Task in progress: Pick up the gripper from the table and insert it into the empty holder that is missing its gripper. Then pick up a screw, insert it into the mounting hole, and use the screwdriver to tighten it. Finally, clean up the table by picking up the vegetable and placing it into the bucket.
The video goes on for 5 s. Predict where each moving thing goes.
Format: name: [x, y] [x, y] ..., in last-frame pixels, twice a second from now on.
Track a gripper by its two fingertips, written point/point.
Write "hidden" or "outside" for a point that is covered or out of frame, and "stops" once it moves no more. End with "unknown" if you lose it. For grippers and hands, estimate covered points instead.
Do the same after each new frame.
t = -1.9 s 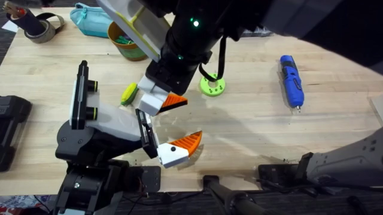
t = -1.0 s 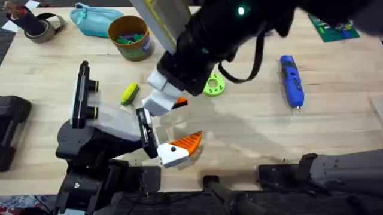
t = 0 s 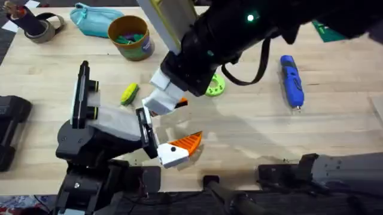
robot's right gripper: [156, 98]/[179, 64] [156, 98]/[179, 64] [156, 98]/[179, 64] [156, 97]/[180, 63] [157, 108]/[183, 75] [155, 122]/[179, 87] [150, 120]/[173, 89] [153, 112]/[166, 94] [154, 106]/[162, 96] [154, 105]/[160, 97] [158, 102]/[158, 101]

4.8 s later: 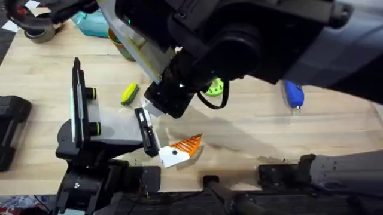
robot's right gripper: [156, 104]/[159, 100] [158, 101]/[158, 101] [158, 101]/[158, 101] [157, 99]/[157, 99] [157, 99]/[157, 99] [157, 100]/[157, 100] [157, 100]/[157, 100] [153, 96]/[153, 96] [157, 99]/[157, 99] stops

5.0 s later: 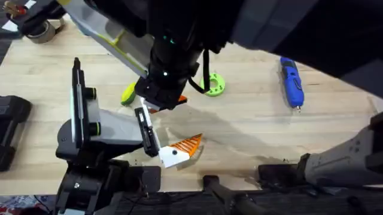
robot's right gripper: [158, 99]/[158, 99] [158, 100]/[158, 100] [157, 100]/[157, 100] [155, 99]/[155, 99] [151, 104]/[157, 94] [150, 108]/[167, 76] [146, 109]/[164, 75] [153, 107]/[171, 75] [152, 106]/[165, 83] [155, 105]/[166, 87] [155, 102]/[162, 89]

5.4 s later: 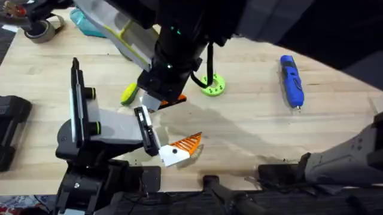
robot's right gripper: [155, 100]/[160, 92] [157, 97]/[158, 96] [158, 96]/[158, 96] [158, 96]/[158, 96] [158, 98]/[158, 98] [158, 98]/[158, 98] [158, 91]/[158, 91] [166, 79]/[166, 79] [158, 97]/[176, 61] [186, 95]/[206, 61] [215, 132]/[225, 95]

